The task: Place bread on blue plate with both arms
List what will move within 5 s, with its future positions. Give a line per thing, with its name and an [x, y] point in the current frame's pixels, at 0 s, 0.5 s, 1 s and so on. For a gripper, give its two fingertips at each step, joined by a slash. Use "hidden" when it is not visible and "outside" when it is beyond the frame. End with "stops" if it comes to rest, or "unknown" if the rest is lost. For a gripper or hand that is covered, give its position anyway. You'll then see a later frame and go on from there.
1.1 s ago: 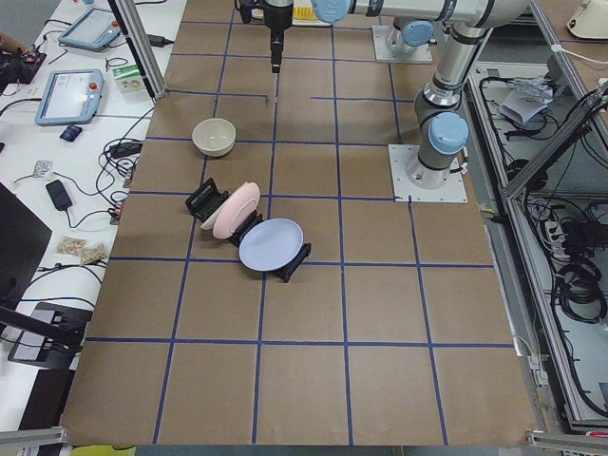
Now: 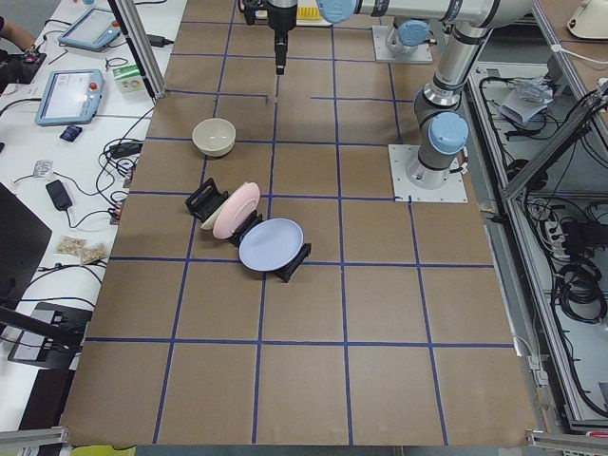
blue plate: [272, 244] [272, 244] [272, 244] [272, 244] [272, 244] [272, 244] [274, 240] [288, 215] [302, 189] [313, 162] [293, 120]
yellow ridged bread: [307, 13] [307, 13] [307, 13] [307, 13] [307, 13] [307, 13] [307, 13] [306, 9] [306, 6] [305, 3] [300, 2]
robot's left gripper: [281, 78]/[280, 58] [296, 136]/[281, 116] [312, 223]/[290, 203] [307, 261]/[285, 243] [302, 269]/[282, 252] [295, 267]/[287, 258] [290, 262]/[290, 262] [290, 257]/[290, 257] [304, 231]/[304, 231] [333, 174]/[333, 174] [302, 117]/[302, 117]
robot's right gripper: outside outside outside outside [300, 2]/outside [300, 10]/[302, 0] [302, 17]/[304, 8] [303, 17]/[305, 11] [303, 10]/[303, 8] [300, 3]/[301, 2] outside

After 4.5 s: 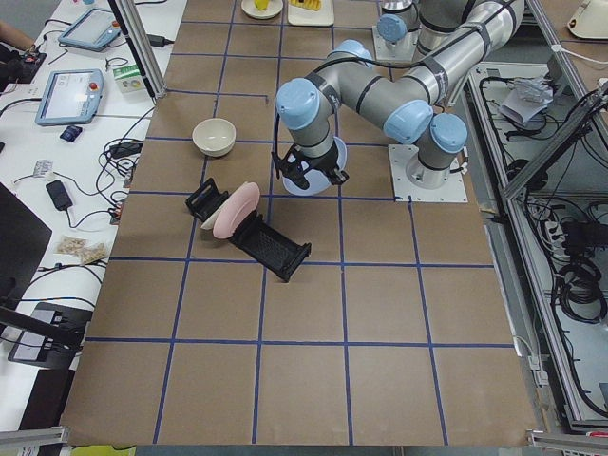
blue plate: [314, 166] [295, 123] [277, 83] [285, 88] [288, 90] stops
yellow ridged bread: [305, 3] [300, 2] [295, 2] [291, 12] [290, 31] [290, 53] [291, 73] [290, 82] [290, 90] stops
robot's left gripper: [334, 180]/[334, 180] [305, 121]/[305, 121] [287, 98]/[287, 98] [292, 104]/[292, 104] [295, 110]/[294, 107] [279, 108]/[274, 90] [285, 94]/[284, 74] [290, 74]/[292, 53] [286, 70]/[289, 51] stops
robot's right gripper: [301, 4]/[301, 3] outside [288, 1]/[289, 0] [287, 13]/[287, 12] [282, 29]/[282, 28] [281, 52]/[281, 50] [287, 74]/[288, 73] [285, 87]/[285, 86] [285, 92]/[288, 82] [281, 79]/[286, 67] [283, 27]/[290, 15]

